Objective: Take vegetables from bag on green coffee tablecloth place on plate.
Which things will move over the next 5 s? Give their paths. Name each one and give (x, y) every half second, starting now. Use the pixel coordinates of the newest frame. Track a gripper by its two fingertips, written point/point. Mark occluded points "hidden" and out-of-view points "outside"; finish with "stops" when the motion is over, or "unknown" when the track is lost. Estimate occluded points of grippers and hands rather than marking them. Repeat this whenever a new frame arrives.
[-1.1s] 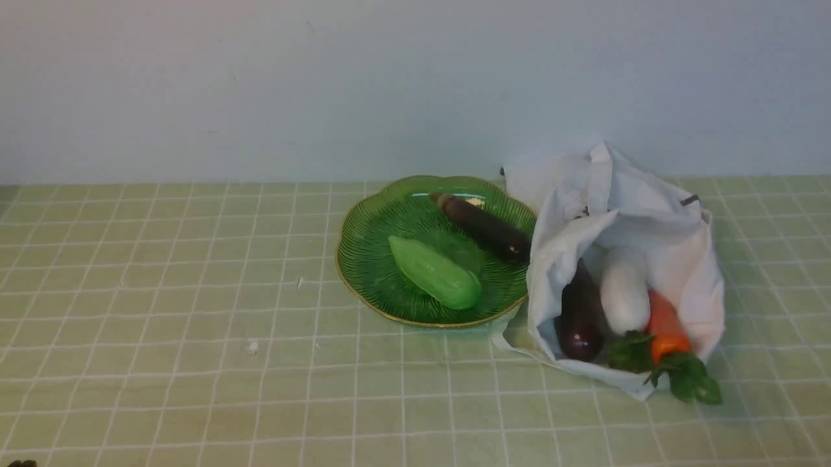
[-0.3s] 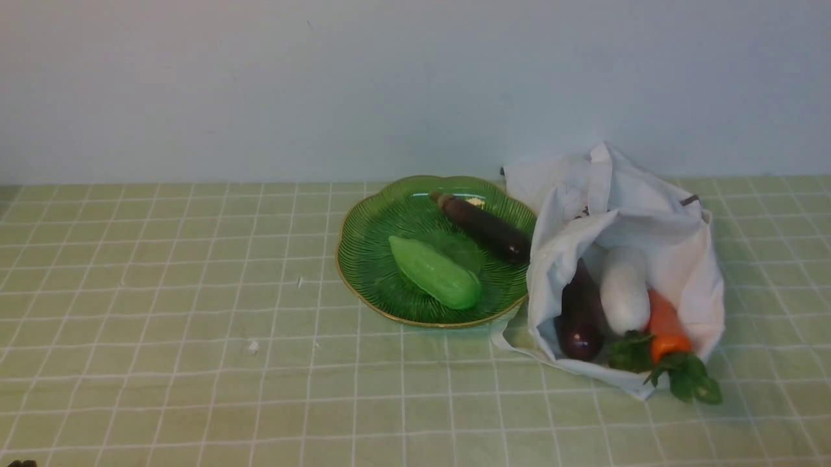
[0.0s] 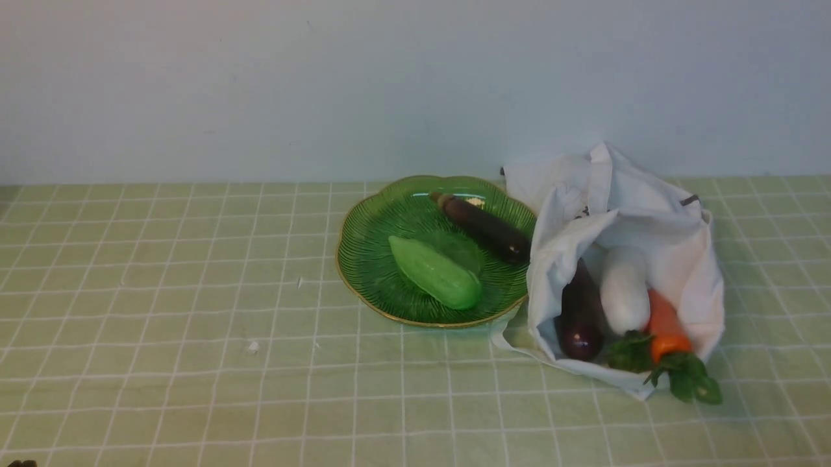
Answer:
white radish with green leaves: (626, 305) (626, 305) (626, 305) (626, 305) (626, 305) (626, 305) (626, 305) (627, 309) (600, 293) (547, 257) (495, 221)
robot's right gripper: outside outside outside outside (813, 371)/(813, 371) (670, 390)/(670, 390) (642, 305)/(656, 305) (595, 300)/(648, 303) (632, 292)/(678, 290) (659, 195)/(712, 199) (470, 199)/(507, 190)

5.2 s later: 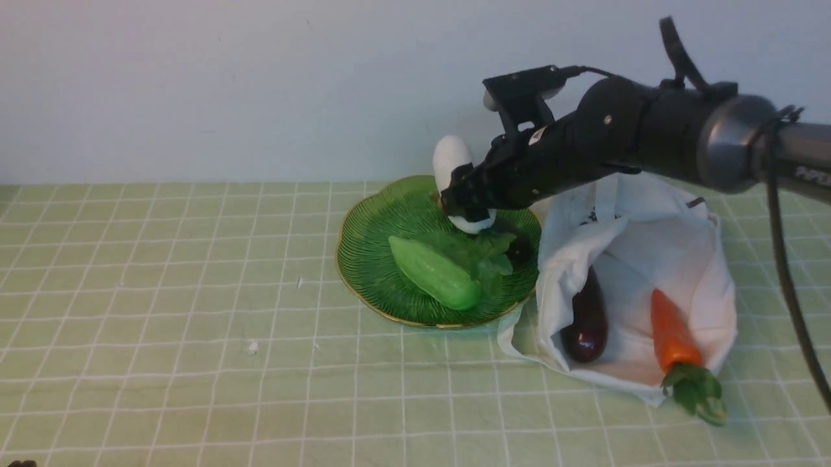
white radish with green leaves: (470, 204) (464, 215) (461, 227) (457, 240) stops
robot's right gripper: (449, 204)/(483, 193) (475, 119)/(524, 100) outside outside outside outside outside outside outside stops

